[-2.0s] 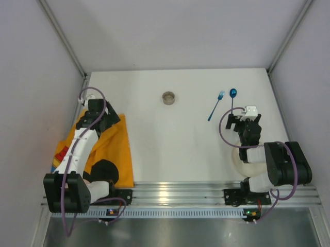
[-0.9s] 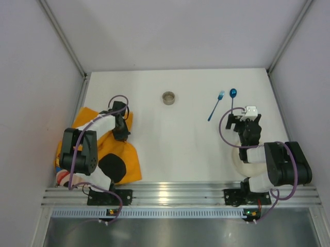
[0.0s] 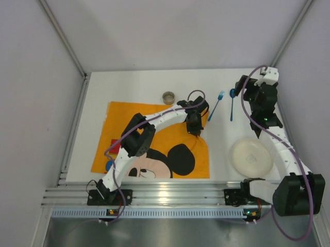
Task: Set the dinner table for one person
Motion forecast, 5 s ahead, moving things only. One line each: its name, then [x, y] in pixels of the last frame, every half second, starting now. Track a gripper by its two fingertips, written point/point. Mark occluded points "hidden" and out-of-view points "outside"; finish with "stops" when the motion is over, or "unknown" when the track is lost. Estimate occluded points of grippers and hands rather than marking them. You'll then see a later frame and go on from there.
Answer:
small grey cup: [169, 98] [169, 98] [169, 98] [169, 98] [172, 97] [184, 100] [193, 118] stops
cream round plate: [252, 157] [252, 157] [252, 157] [252, 157] [252, 157] [252, 157] [252, 157] [252, 157] [252, 157] [256, 155] [174, 120]
robot's left gripper: [198, 135]/[198, 135] [191, 124]/[207, 119] [121, 139]/[137, 128] [112, 149]/[129, 138] [112, 149]/[129, 139] [112, 147]/[129, 138] [113, 147]/[130, 139] [114, 150]/[131, 142] [123, 147]/[139, 140] [122, 146]/[139, 139] [112, 130]/[130, 122]
robot's right gripper: [237, 83]/[257, 87] [216, 85]/[230, 92] [169, 90]/[182, 93] [171, 96]/[178, 97] [177, 98]/[177, 98] [194, 98]/[195, 98] [195, 116]/[203, 117] [221, 120]/[234, 124] [234, 139]/[244, 144] [238, 143]/[239, 143] [159, 110]/[160, 110]

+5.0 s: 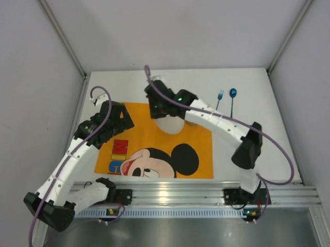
cream round plate: [169, 118] [153, 135] [151, 136] stops
blue fork: [218, 105] [218, 105] [218, 105] [218, 105] [218, 105] [218, 105] [216, 105] [212, 100] [208, 98] [201, 99] [140, 110]
robot's left gripper: [111, 130]/[129, 122] [99, 138]/[118, 129] [98, 138]/[117, 129] [114, 132]/[131, 124] [118, 130]/[135, 123] [121, 128]/[138, 122] [131, 121]/[148, 117] [177, 101]/[191, 102] [201, 107]/[212, 110] [205, 113]/[205, 113] [135, 123]/[135, 123]
robot's right gripper: [153, 114]/[153, 114] [130, 141]/[140, 137] [150, 105]/[167, 103] [199, 92]/[210, 94] [209, 97]/[219, 100] [217, 102]/[220, 103] [218, 102]/[218, 103] [213, 86]/[214, 86] [210, 94]/[210, 94] [207, 91]/[210, 92] [203, 93]/[219, 101]

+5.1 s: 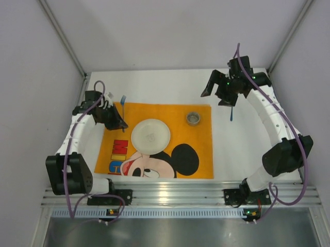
blue fork: [123, 113] [122, 134] [123, 137] stops
blue spoon: [233, 104] [233, 104] [233, 104] [233, 104] [233, 104] [234, 104] [224, 108] [191, 124] [181, 144] [179, 146] [178, 146]
robot's left gripper: [128, 127]/[128, 127] [128, 145]/[128, 144] [115, 149]/[127, 139] [107, 141]/[121, 130] [107, 143]/[121, 132] [106, 143]/[120, 132] [105, 142]/[119, 131] [105, 139]/[119, 128] [107, 140]/[121, 129] [107, 140]/[121, 129] [96, 124]/[113, 117]
robot's right gripper: [202, 96]/[219, 104] [203, 100]/[219, 106] [212, 102]/[229, 109] [229, 103]/[245, 111] [231, 98]/[238, 101] [235, 102]/[235, 102] [233, 98]/[234, 98] [193, 130]/[193, 130] [180, 138]/[180, 138] [171, 136]/[188, 139] [200, 117]/[217, 116]

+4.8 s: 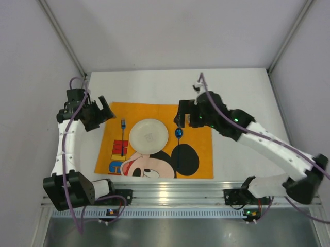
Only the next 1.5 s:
robot's left gripper: [99, 126]/[115, 117] [100, 136]/[116, 131] [107, 126]/[122, 123] [111, 122]/[127, 122]
robot's right gripper: [176, 120]/[195, 118] [214, 133]/[233, 134] [212, 132]/[231, 133] [212, 129]/[232, 130]

